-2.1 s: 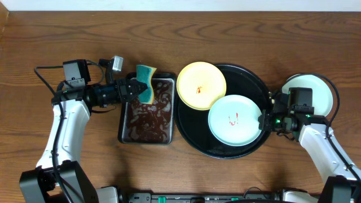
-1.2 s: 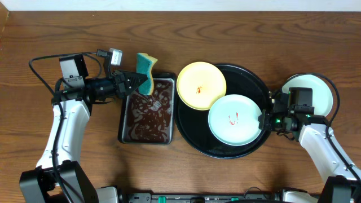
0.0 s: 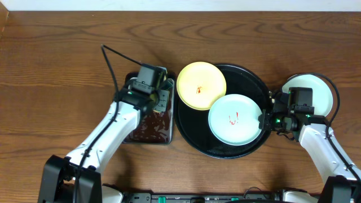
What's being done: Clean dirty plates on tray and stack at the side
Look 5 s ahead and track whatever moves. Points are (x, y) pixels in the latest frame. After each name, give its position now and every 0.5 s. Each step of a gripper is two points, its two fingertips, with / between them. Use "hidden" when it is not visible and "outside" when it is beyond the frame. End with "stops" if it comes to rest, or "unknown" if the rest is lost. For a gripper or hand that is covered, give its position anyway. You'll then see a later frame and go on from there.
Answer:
green and yellow sponge: (164, 97) (166, 99) (200, 109) (234, 120) (228, 117) (238, 117) (230, 123) (233, 123) (220, 119) (193, 114) (167, 108)
pale green plate: (235, 120) (235, 122) (234, 124) (234, 126) (234, 126) (234, 126) (234, 126) (234, 126) (237, 123) (241, 118) (246, 114)
robot's left gripper: (158, 96)/(160, 96) (166, 100)/(168, 100) (219, 104)/(221, 105) (232, 123)/(233, 123) (221, 120)/(222, 121) (239, 118)/(240, 119) (225, 126)/(227, 127) (235, 115)/(236, 116) (226, 128)/(227, 128) (193, 102)/(194, 102) (157, 103)/(158, 103)
robot's right gripper: (260, 118)/(260, 118) (259, 121)/(259, 121) (257, 127)/(257, 127) (257, 127)/(257, 127) (256, 127)/(256, 127) (256, 127)/(256, 127) (256, 127)/(256, 127) (256, 127)/(256, 127) (256, 127)/(256, 127) (255, 126)/(255, 126) (263, 122)/(263, 122)

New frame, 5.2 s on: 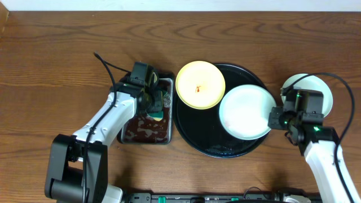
pale green plate: (248, 112) (253, 107) (256, 100) (249, 89) (245, 84) (248, 86) (249, 91) (248, 94) (248, 94) (247, 95) (248, 86)
robot's left gripper: (156, 105)/(158, 105) (154, 110)/(156, 110) (154, 110)/(156, 110) (154, 110)/(156, 109) (154, 110)/(156, 109) (147, 109)/(163, 109) (149, 111)/(161, 111) (153, 111)/(157, 111) (149, 108)/(162, 108) (156, 110)/(157, 110) (155, 111)/(157, 110)
robot's right gripper: (274, 112)/(274, 112) (278, 104)/(278, 104) (283, 94)/(283, 94) (265, 83)/(265, 83) (262, 79)/(262, 79) (268, 79)/(268, 79) (272, 84)/(272, 84) (271, 87)/(271, 87) (270, 87)/(270, 87) (270, 88)/(270, 88) (286, 72)/(286, 72)

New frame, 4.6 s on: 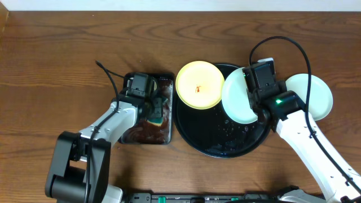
pale green plate: (247, 95) (248, 84) (249, 76) (248, 77) (260, 76) (288, 86) (307, 94) (292, 80) stops
pale green plate: (307, 97) (307, 97) (307, 97) (307, 97) (307, 97) (307, 97) (307, 97) (292, 81) stops
robot's right gripper: (270, 88)/(270, 88) (291, 70)/(291, 70) (261, 67)/(261, 67) (258, 63)/(258, 63) (278, 74)/(278, 74) (314, 102)/(314, 102) (323, 111)/(324, 113) (294, 93)/(299, 100) (264, 85)/(272, 87) (231, 64)/(242, 62) (220, 81)/(226, 79)

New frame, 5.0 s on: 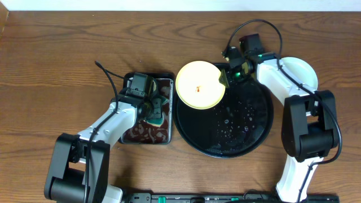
green and yellow sponge: (156, 112) (156, 112) (156, 112) (156, 112) (154, 107) (155, 107) (157, 107) (154, 101) (147, 92) stops
yellow plate: (200, 85) (200, 85) (206, 95) (214, 103) (215, 107) stops
robot's left gripper: (154, 111)/(157, 111) (154, 111)/(157, 111) (154, 111)/(157, 111) (155, 111)/(157, 111) (154, 108)/(155, 108) (146, 107)/(157, 106) (155, 109)/(157, 109) (153, 103)/(154, 102) (147, 94)/(148, 94) stops
robot's right gripper: (220, 81)/(226, 79) (219, 82)/(225, 81) (224, 87)/(224, 87) (239, 95)/(239, 95) (238, 106)/(238, 106) stops

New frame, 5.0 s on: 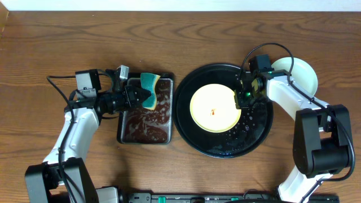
green and yellow sponge: (149, 91) (149, 91) (149, 91) (150, 89) (158, 82) (175, 87) (193, 95) (211, 104) (213, 97) (217, 103) (214, 102)
robot's left gripper: (149, 93)/(150, 93) (149, 93)/(150, 93) (149, 93)/(150, 93) (149, 92)/(150, 92) (159, 83)/(160, 83) (158, 94)/(160, 94) (206, 97)/(208, 98) (215, 111)/(216, 111) (209, 99)/(211, 100) (220, 108)/(221, 108) (201, 105)/(203, 106)

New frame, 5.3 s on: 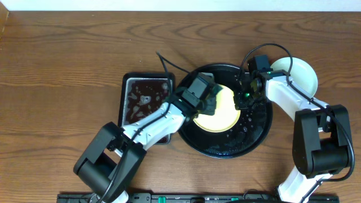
green and yellow sponge: (211, 99) (215, 105) (198, 96) (162, 96) (153, 101) (152, 105) stops
yellow plate: (215, 108) (215, 108) (215, 108) (214, 108) (214, 108) (216, 106) (224, 95) (236, 88) (237, 80) (239, 75) (239, 74)
robot's left gripper: (210, 101)/(212, 101) (212, 108)/(214, 108) (196, 100)/(198, 101) (155, 96)/(157, 96) (143, 106)/(157, 106) (135, 105)/(155, 104) stops
robot's right gripper: (237, 106)/(237, 106) (237, 106)/(237, 106) (237, 106)/(237, 106) (237, 106)/(237, 106) (237, 106)/(237, 106) (236, 102)/(236, 102) (252, 84)/(252, 84) (258, 82)/(258, 82) (252, 75)/(252, 75) (256, 73)/(256, 73) (257, 72)/(257, 72)

